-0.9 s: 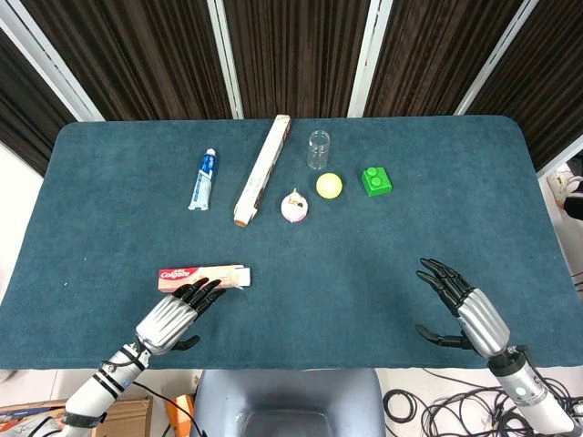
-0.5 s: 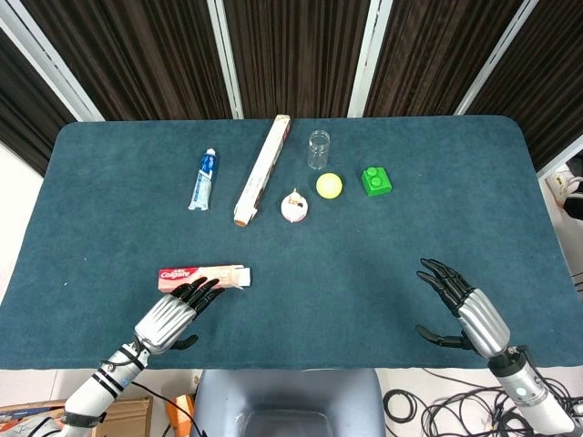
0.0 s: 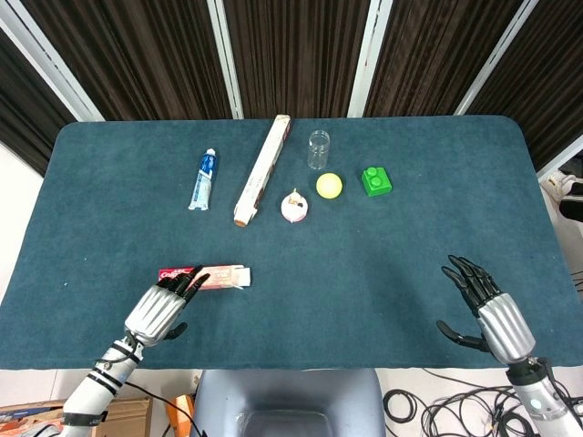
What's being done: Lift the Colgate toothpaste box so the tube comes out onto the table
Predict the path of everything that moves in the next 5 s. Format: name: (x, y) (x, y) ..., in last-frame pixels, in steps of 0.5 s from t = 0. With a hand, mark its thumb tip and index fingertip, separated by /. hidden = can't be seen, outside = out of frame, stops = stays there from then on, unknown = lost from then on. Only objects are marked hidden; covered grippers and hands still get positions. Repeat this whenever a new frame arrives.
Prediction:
Colgate toothpaste box: (204, 278) (204, 278) (204, 278) (204, 278) (202, 280) (193, 280) (142, 269) (122, 274) (108, 240) (136, 269) (147, 298)
left robot hand: (186, 324)/(210, 275) (187, 308)/(207, 258) (208, 302)/(223, 258) (207, 295)/(218, 258) (204, 290)/(213, 259) (194, 289)/(203, 259) (162, 281)/(168, 255) (155, 288)/(161, 265) (145, 259)/(148, 236) (142, 288)/(150, 252) (146, 314)/(158, 269)
right robot hand: (437, 322)/(442, 268) (465, 342)/(467, 284) (471, 352)/(467, 295) (467, 356)/(460, 298) (464, 358)/(454, 301) (462, 359)/(451, 303) (460, 362)/(447, 305) (457, 362)/(444, 307) stops

